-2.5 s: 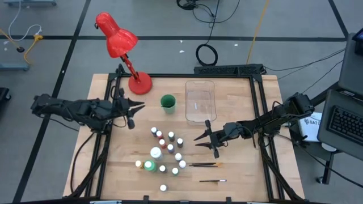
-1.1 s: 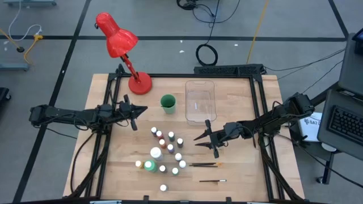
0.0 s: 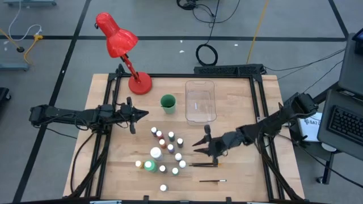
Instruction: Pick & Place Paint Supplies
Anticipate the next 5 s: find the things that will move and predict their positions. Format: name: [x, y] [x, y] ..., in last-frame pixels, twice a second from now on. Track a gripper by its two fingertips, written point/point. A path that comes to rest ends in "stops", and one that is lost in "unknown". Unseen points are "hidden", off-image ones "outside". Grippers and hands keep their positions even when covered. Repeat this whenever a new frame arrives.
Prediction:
thin black paintbrush: [206, 164] [206, 164] [206, 164] [206, 164] [206, 164] [206, 164] [206, 164] [206, 164] [205, 156] [204, 147] [200, 137]
robot's left gripper: [149, 112]/[149, 113] [149, 112]/[149, 113] [148, 110]/[149, 111] [148, 110]/[149, 111] [148, 110]/[149, 111] [148, 110]/[149, 111] [148, 110]/[148, 110] [148, 110]/[148, 110] [148, 109]/[148, 110] [148, 110]/[148, 110] [153, 124]/[152, 124]
robot's right gripper: [193, 150]/[192, 146] [214, 168]/[212, 164] [222, 172]/[221, 168] [224, 167]/[223, 163] [224, 170]/[224, 166] [223, 170]/[222, 166] [221, 167]/[221, 163] [222, 167]/[222, 164] [223, 168]/[223, 168] [212, 147]/[212, 147] [197, 136]/[197, 136]

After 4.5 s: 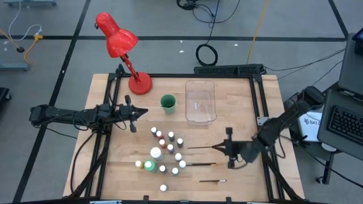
thin black paintbrush: [204, 147] [200, 137] [196, 134] [192, 138] [197, 140] [205, 141] [203, 141] [202, 142] [194, 147] [174, 120] [172, 113]
robot's left gripper: [148, 110]/[148, 110] [153, 124]/[152, 124] [160, 124]/[160, 125] [180, 129]/[179, 130] [181, 125]/[180, 135] [183, 131]/[180, 146] [198, 143]/[194, 156] [199, 145]/[195, 156] [198, 148]/[198, 149] [182, 115]/[182, 115] [172, 95]/[172, 95]
robot's right gripper: [212, 147]/[212, 147] [197, 136]/[197, 136] [198, 134]/[198, 134] [198, 134]/[198, 134] [199, 136]/[199, 136] [210, 139]/[210, 139] [209, 140]/[209, 140] [208, 138]/[208, 138] stops

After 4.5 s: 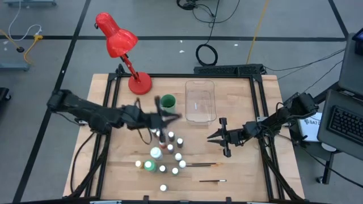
thin black paintbrush: [174, 120] [172, 113] [170, 106] [169, 101] stops
robot's left gripper: [182, 115]/[182, 115] [172, 95]/[172, 95] [170, 96]/[170, 96] [173, 97]/[173, 97] [171, 95]/[172, 98] [144, 95]/[145, 98] [142, 104]/[142, 104] [144, 108]/[144, 108] [144, 110]/[144, 110] stops
robot's right gripper: [207, 140]/[207, 138] [207, 140]/[207, 137] [207, 140]/[207, 138] [207, 140]/[207, 138] [207, 140]/[207, 138] [207, 141]/[207, 138] [207, 140]/[207, 138] [207, 141]/[206, 138] [201, 145]/[201, 143] [221, 162]/[220, 155] [222, 165]/[221, 158]

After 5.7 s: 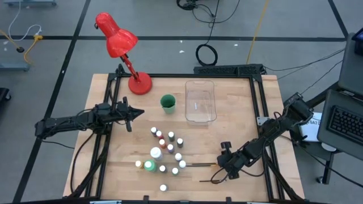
paintbrush with orange bristles: [206, 164] [207, 163] [206, 155] [205, 144] [205, 135] [210, 130] [215, 124] [216, 122] [218, 121] [220, 121] [224, 121]
paintbrush with tan bristles: [202, 165] [205, 178] [206, 181] stops
robot's left gripper: [145, 111]/[145, 112] [145, 111]/[145, 112] [145, 110]/[145, 111] [145, 119]/[144, 119] [152, 118]/[152, 121] [152, 119]/[152, 123] stops
robot's right gripper: [220, 164]/[219, 159] [220, 162]/[220, 161] [211, 144]/[211, 144] [192, 144]/[192, 144] [193, 137]/[193, 137] [211, 140]/[211, 140] [225, 124]/[226, 117] [226, 118]/[225, 112] [228, 117]/[227, 112] [229, 118]/[229, 118] [234, 117]/[233, 117]

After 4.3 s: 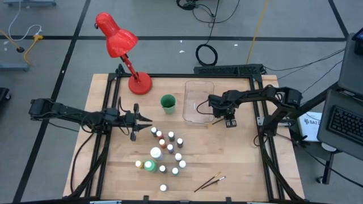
paintbrush with orange bristles: [219, 121] [223, 121] [226, 121] [222, 128] hidden hidden [228, 134] [230, 138] stops
paintbrush with tan bristles: [208, 182] [208, 182] [208, 182] [208, 182] [208, 182] [208, 182] [208, 182] [208, 182] [208, 182] [208, 173] [202, 154]
robot's right gripper: [229, 118]/[228, 116] [231, 115]/[231, 115] [237, 118]/[237, 118] [243, 114]/[243, 114] [221, 107]/[221, 107] [211, 118]/[211, 118] [218, 162]/[217, 159] [219, 177]/[217, 171] [219, 175]/[218, 172] [220, 165]/[220, 165] [210, 150]/[210, 150]

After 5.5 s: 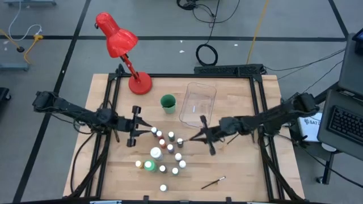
paintbrush with tan bristles: [188, 141] [181, 141] [179, 141] [178, 139] [171, 132] [164, 117] [164, 101] [167, 101] stops
robot's left gripper: [153, 127]/[152, 131] [169, 135]/[168, 139] [179, 138]/[176, 148] [177, 142]/[173, 151] [178, 140]/[178, 141] [165, 109]/[165, 109] [171, 94]/[171, 94] [173, 95]/[173, 95] [174, 95]/[174, 95] [165, 92]/[166, 96] [136, 99]/[136, 100]
robot's right gripper: [189, 138]/[189, 138] [185, 136]/[185, 136] [185, 136]/[185, 136] [184, 133]/[184, 133] [184, 133]/[184, 133] [192, 138]/[191, 134] [202, 157]/[201, 152] [200, 152]/[200, 148] stops

